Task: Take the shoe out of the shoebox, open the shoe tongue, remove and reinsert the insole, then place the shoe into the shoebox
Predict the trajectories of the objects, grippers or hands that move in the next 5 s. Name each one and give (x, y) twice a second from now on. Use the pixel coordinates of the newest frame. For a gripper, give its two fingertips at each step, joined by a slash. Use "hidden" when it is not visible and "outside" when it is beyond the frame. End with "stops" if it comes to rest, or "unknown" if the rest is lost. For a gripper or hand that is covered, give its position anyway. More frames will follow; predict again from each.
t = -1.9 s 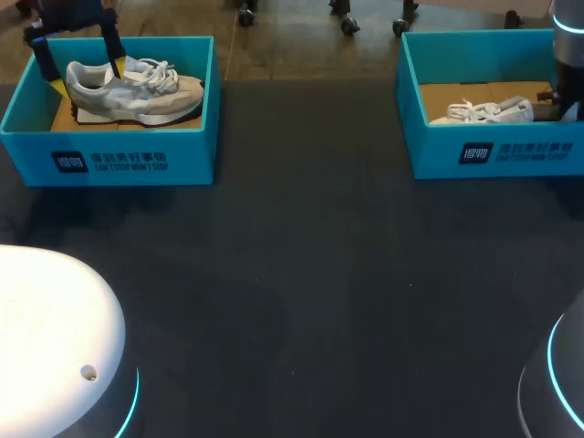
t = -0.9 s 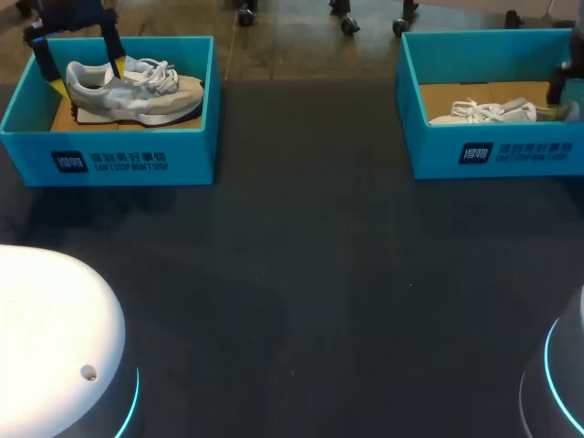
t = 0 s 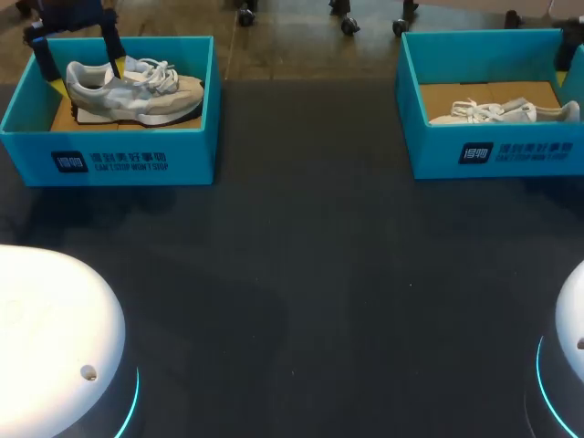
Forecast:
robot's left gripper: (116, 79)/(69, 97) (116, 79)/(69, 97) (104, 59)/(67, 78) (82, 47)/(40, 63) (78, 42)/(32, 53) (70, 37)/(25, 41) (78, 50)/(36, 51) (90, 66)/(50, 67) (88, 76)/(54, 76) (90, 85)/(58, 85) (87, 89)/(63, 89)
robot's right gripper: (561, 86)/outside (556, 96)/outside stops

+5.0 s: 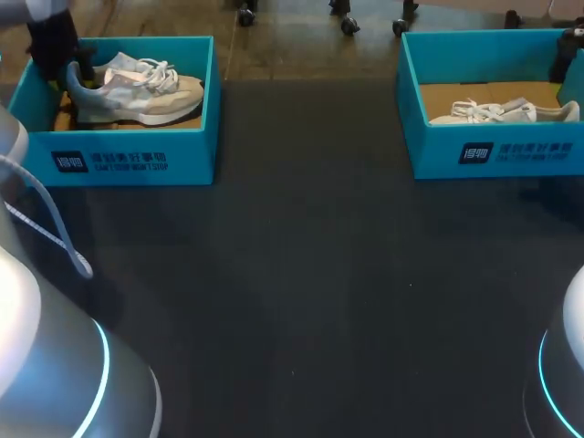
beige and white sneaker: (133, 94) (134, 91) (132, 85) (127, 75) (118, 52) (106, 20) (97, 1) (94, 0) (99, 0) (114, 1) (135, 32)
robot's left gripper: (87, 89)/(63, 89) (85, 94)/(65, 93) (78, 94)/(71, 94) (71, 84)/(64, 83) (56, 59)/(49, 59) (40, 27)/(32, 27) (29, 1)/(20, 1) outside outside (32, 11)/(22, 10) (40, 29)/(29, 28)

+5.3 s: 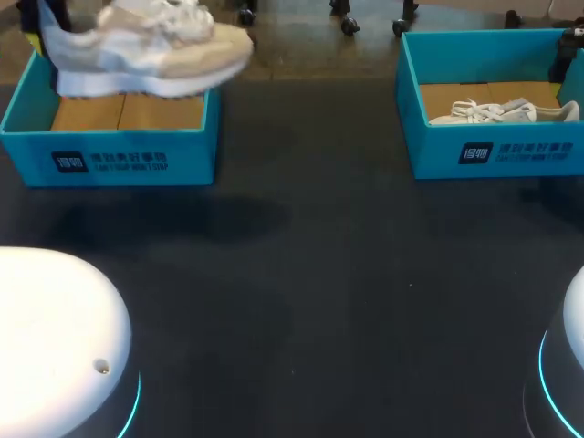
beige and white sneaker: (142, 53) (178, 95) (213, 138) (249, 182) (290, 232) (302, 262) (323, 292) (333, 295) (342, 298) (346, 303) (347, 304)
robot's left gripper: (57, 56)/(46, 55) (113, 125)/(103, 124) (118, 128)/(108, 127) (164, 178)/(154, 175) (199, 213)/(190, 211) (215, 248)/(205, 245) (237, 271)/(227, 269) (252, 282)/(243, 280) (256, 288)/(247, 286) (261, 291)/(252, 289) (279, 289)/(252, 284)

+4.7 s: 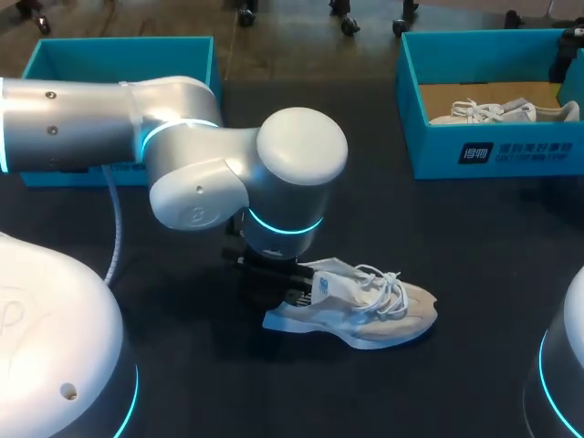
robot's left gripper: (263, 291)/(254, 289) (292, 277)/(250, 272) (276, 231)/(221, 246) (236, 214)/(184, 239) (210, 229)/(169, 268) (206, 237)/(176, 282) (206, 248)/(176, 288) (202, 260)/(180, 300) (193, 268)/(178, 311) (206, 274)/(197, 315) (225, 280)/(221, 322)

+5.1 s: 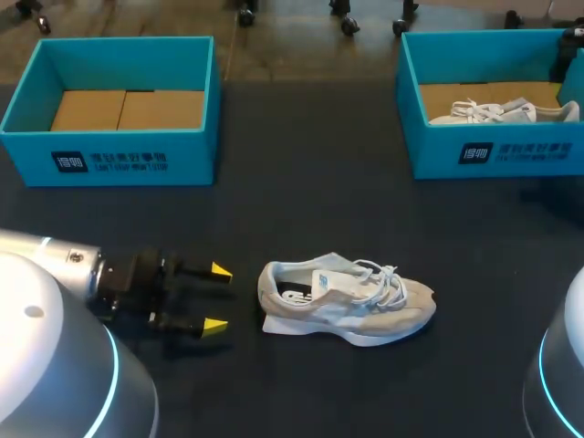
robot's left gripper: (229, 281)/(225, 323) (234, 278)/(231, 319) (254, 276)/(255, 315) (263, 278)/(265, 318) (271, 278)/(274, 319) (275, 280)/(277, 321) (281, 280)/(283, 321) (289, 281)/(292, 322) (295, 282)/(298, 320) stops

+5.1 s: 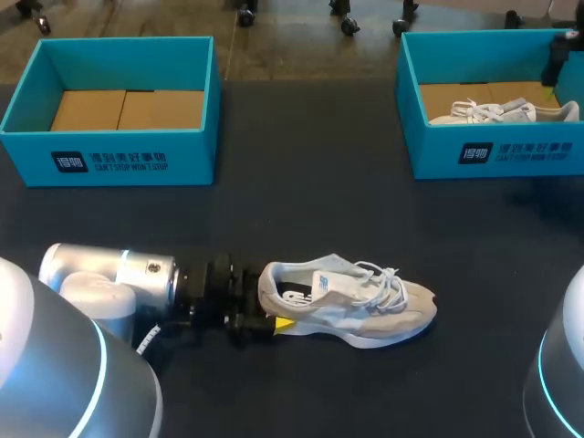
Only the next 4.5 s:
robot's right gripper: (548, 101)/outside (496, 120)/(552, 128) (485, 130)/(543, 136) (382, 188)/(440, 195) (377, 192)/(435, 199) (309, 243)/(367, 251) (305, 258)/(363, 260) (299, 271)/(352, 269) (297, 284)/(349, 280) (309, 293)/(359, 284)

